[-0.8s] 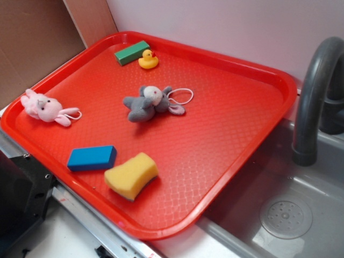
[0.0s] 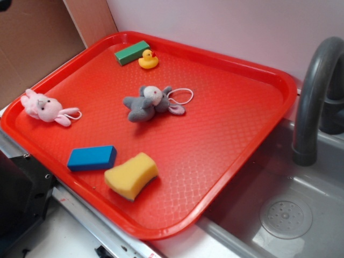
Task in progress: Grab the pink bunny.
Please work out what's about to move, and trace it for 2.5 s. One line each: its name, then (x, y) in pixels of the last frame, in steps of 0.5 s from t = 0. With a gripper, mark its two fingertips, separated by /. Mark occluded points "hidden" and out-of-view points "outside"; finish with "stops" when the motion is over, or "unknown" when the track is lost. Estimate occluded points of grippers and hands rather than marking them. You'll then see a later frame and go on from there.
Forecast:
robot's right gripper: outside outside/(24, 14) (39, 40)/(13, 68) (45, 74)/(21, 100) (55, 105)/(32, 127) (53, 102)/(39, 120)

